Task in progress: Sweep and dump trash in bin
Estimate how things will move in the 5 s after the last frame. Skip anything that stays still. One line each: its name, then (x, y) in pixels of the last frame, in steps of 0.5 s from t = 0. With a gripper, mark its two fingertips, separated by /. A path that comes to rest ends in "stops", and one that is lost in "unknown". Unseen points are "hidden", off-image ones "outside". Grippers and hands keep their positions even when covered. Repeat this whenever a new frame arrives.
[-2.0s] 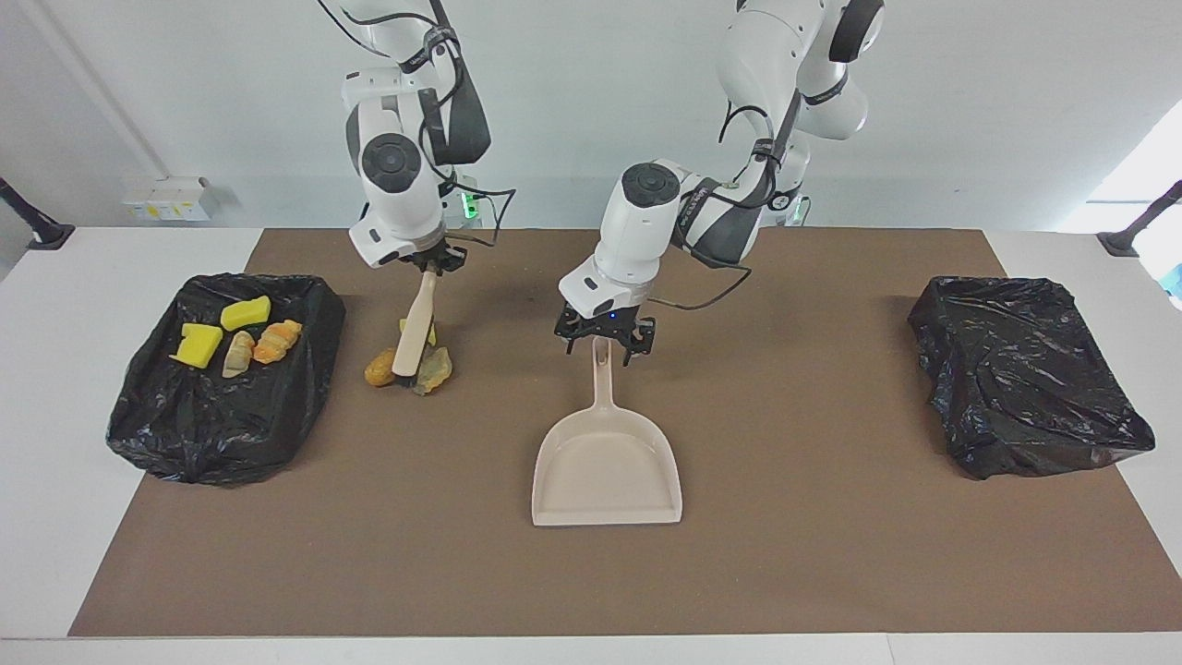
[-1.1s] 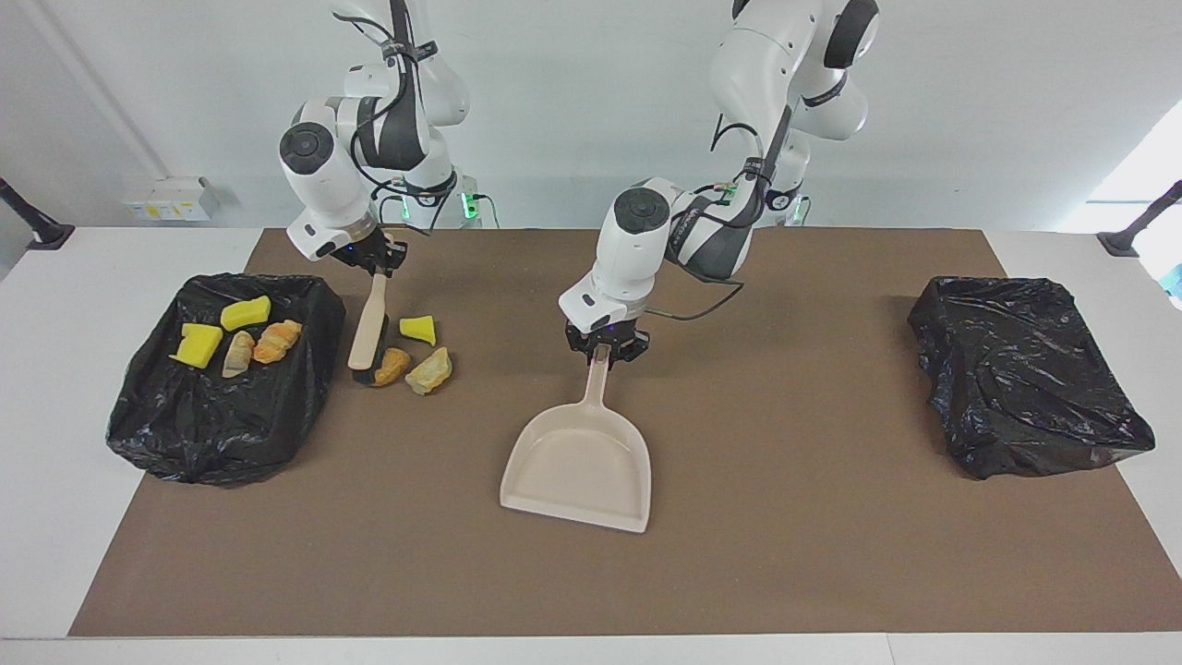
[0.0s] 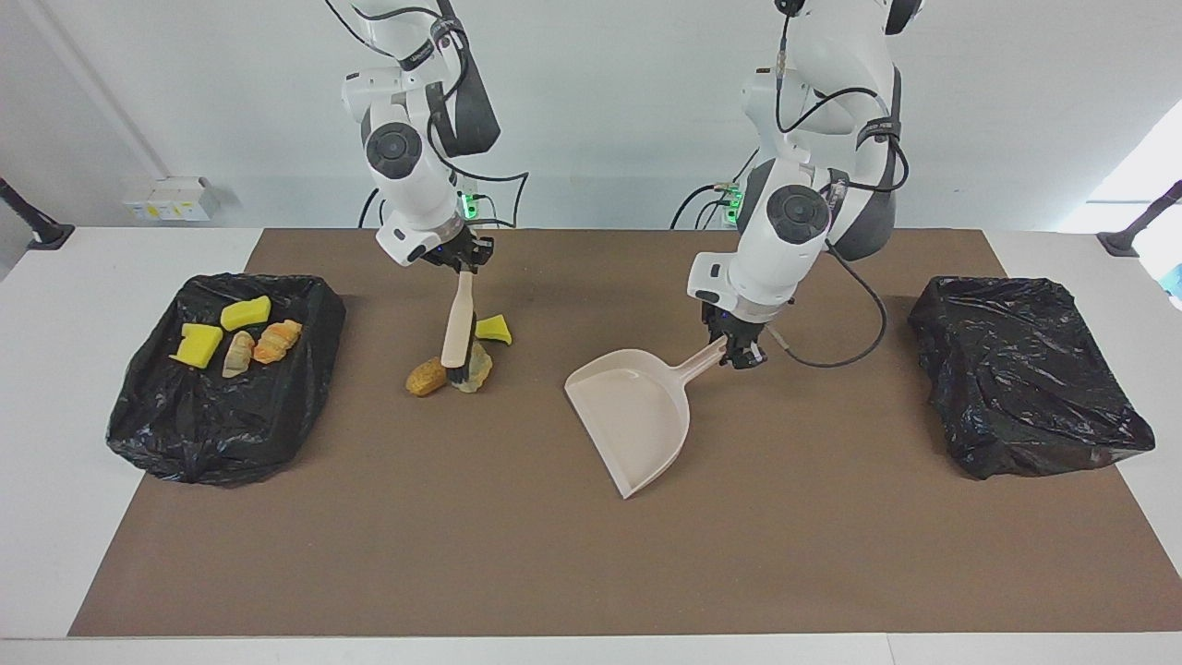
beige hand brush: (460, 325) (394, 332) (393, 336) (437, 336) (457, 336) (458, 336) (463, 336) (477, 333) (517, 324) (574, 316) (598, 308)
beige dustpan: (635, 412) (654, 366) (657, 362) (656, 362) (654, 362) (652, 360) (624, 339) (627, 340) (632, 344) stops
yellow and green sponge piece: (493, 329) (493, 329) (493, 329) (493, 329) (493, 329) (493, 329) (495, 327) (507, 326) (542, 324) (592, 324) (628, 329)
golden brown nugget: (427, 377) (427, 377) (427, 377) (459, 364) (478, 364) (478, 364) (482, 364) (496, 360) (538, 356) (589, 356) (622, 362)
small croissant: (471, 368) (471, 368) (471, 368) (484, 366) (502, 366) (502, 366) (506, 364) (520, 362) (561, 358) (611, 357) (644, 363)
robot's left gripper: (712, 349)/(723, 364) (741, 331)/(747, 346) (739, 317)/(749, 336) (723, 303)/(745, 343) (724, 319)/(734, 335) (725, 323)/(732, 336) (699, 313)/(703, 327) (700, 310)/(705, 323) stops
robot's right gripper: (462, 271)/(475, 271) (396, 276)/(409, 275) (389, 287)/(402, 285) (435, 283)/(447, 282) (459, 284)/(472, 284) (459, 284)/(472, 284) (465, 283)/(477, 283) (474, 280)/(486, 280) (508, 273)/(520, 272) (574, 266)/(586, 264) (595, 255)/(607, 252)

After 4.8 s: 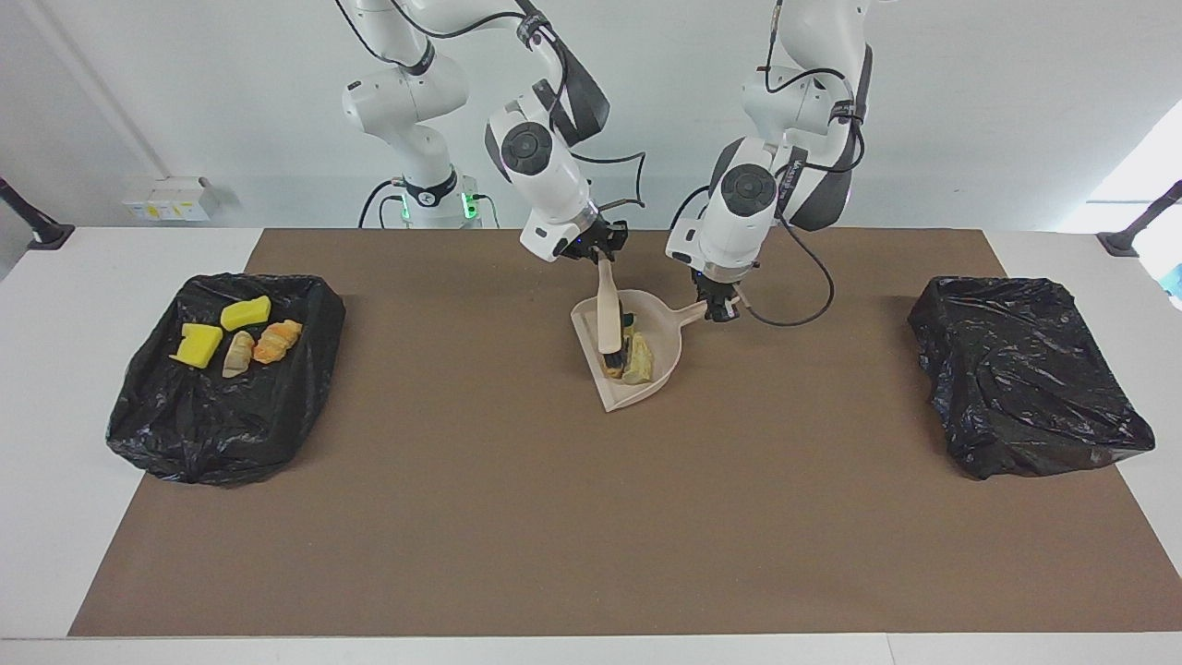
beige hand brush: (609, 312) (576, 301) (582, 287) (611, 278) (622, 281) (622, 270) stops
beige dustpan: (632, 344) (652, 356) (719, 378) (838, 354) (969, 338) (1056, 341) (1088, 338) (1105, 332) (1120, 325) (1138, 342) (1138, 345)
yellow and green sponge piece: (624, 325) (633, 336) (692, 360) (799, 336) (927, 319) (1016, 324) (1049, 318) (1068, 312) (1087, 307) (1094, 331) (1090, 341)
golden brown nugget: (617, 358) (630, 368) (704, 393) (829, 370) (962, 352) (1046, 356) (1067, 351) (1027, 362) (985, 374) stops
small croissant: (637, 358) (656, 371) (734, 391) (854, 369) (990, 352) (1079, 356) (1102, 355) (1064, 370) (1024, 385) stops
robot's left gripper: (702, 305)/(709, 318) (717, 311)/(725, 323) (780, 316)/(793, 328) (886, 283)/(901, 295) (1017, 264)/(1033, 277) (1120, 270)/(1137, 283) (1180, 264)/outside outside outside outside outside
robot's right gripper: (598, 261)/(610, 258) (566, 247)/(578, 245) (572, 236)/(585, 235) (599, 233)/(611, 232) (598, 242)/(623, 241) (580, 226)/(625, 226) (532, 215)/(583, 210) (435, 227)/(494, 214) (333, 235)/(400, 227) (273, 229)/(340, 231) (270, 230)/(337, 232)

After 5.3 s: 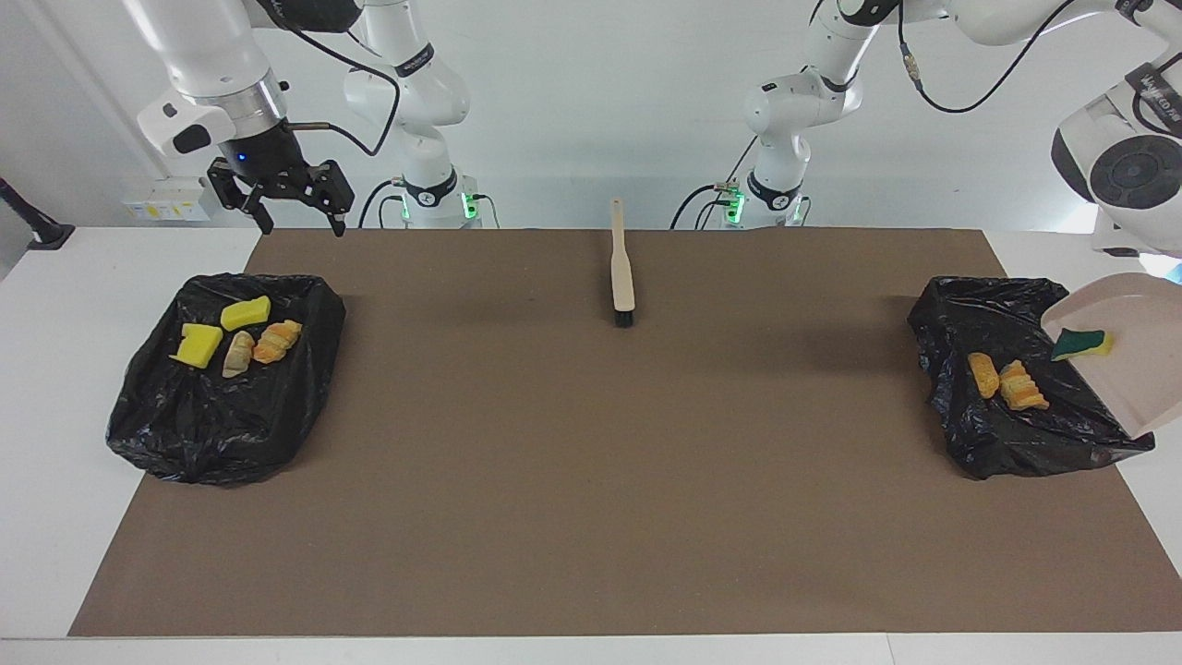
beige dustpan: (1132, 345) (1117, 333) (1093, 320) (995, 337) (873, 348) (768, 375) (664, 411) (626, 423) stops
yellow and green sponge piece: (1082, 344) (1036, 351) (1021, 345) stops
robot's left gripper: outside outside outside (1095, 257)/(1114, 271) (968, 266)/(984, 281) (804, 279)/(823, 287) (679, 324)/(697, 330) (632, 340)/(649, 343) (627, 340)/(643, 343) (616, 343)/(648, 349) (629, 344)/(679, 351)
robot's right gripper: (272, 230)/(339, 232) (271, 236)/(335, 240) (272, 255)/(336, 259) (279, 262)/(344, 266) (275, 260)/(340, 263) (276, 246)/(341, 250) stops

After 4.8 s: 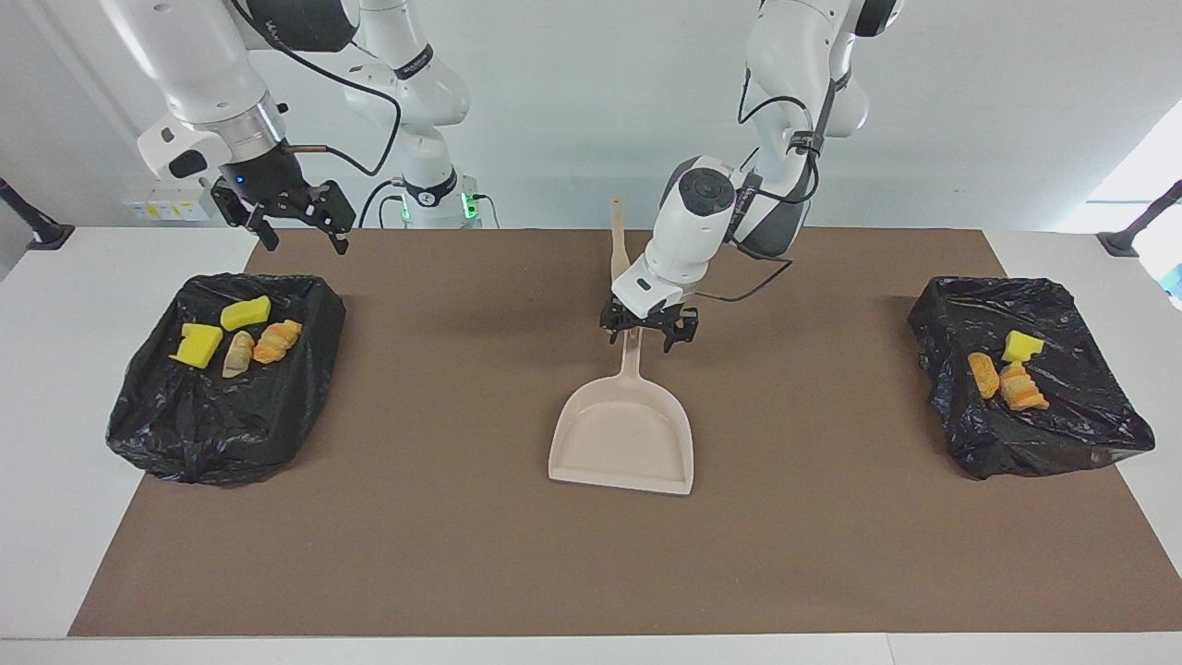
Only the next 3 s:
robot's left gripper: (614, 341)/(664, 349) (681, 343)/(732, 345) (782, 310)/(837, 314) (843, 276)/(901, 278) (893, 224)/(955, 224) (890, 211)/(953, 211) (891, 211)/(953, 209)

